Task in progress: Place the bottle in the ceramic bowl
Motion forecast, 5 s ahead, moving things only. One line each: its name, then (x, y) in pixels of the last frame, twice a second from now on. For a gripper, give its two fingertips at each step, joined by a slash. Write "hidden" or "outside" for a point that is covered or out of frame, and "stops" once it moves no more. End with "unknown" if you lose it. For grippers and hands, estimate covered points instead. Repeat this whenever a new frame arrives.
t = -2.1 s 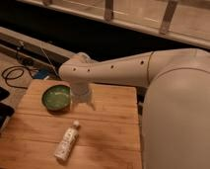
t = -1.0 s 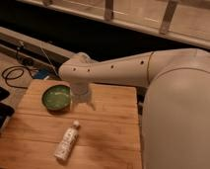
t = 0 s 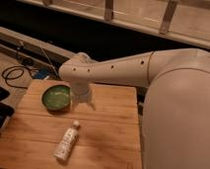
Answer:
white labeled plastic bottle: (67, 142) (67, 142) (67, 142) (67, 142) (67, 142) (67, 142) (67, 142) (67, 142) (67, 143) (68, 143) (66, 138)
robot's right gripper: (74, 112)/(94, 110) (75, 114)/(95, 117) (74, 113)/(93, 117) (73, 113)/(93, 117) (72, 116)/(92, 120) (69, 123)/(88, 127) (67, 130)/(85, 133) (67, 130)/(85, 134) (65, 132)/(83, 135) (69, 134)/(76, 135) (71, 129)/(72, 129)

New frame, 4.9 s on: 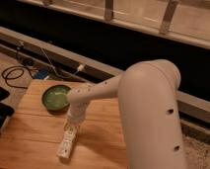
white labeled plastic bottle: (67, 140) (62, 128) (56, 116) (52, 106) (55, 100) (58, 94) (58, 92) stops
robot's right gripper: (72, 132)/(73, 132) (64, 114)/(65, 114) (55, 99)/(56, 99) (56, 98)/(57, 98) (60, 87)/(62, 87) (61, 85)/(63, 85) (61, 85)/(63, 85) (60, 85)/(63, 85) (61, 85)/(63, 86) (57, 86)/(67, 86) (51, 85)/(72, 85)

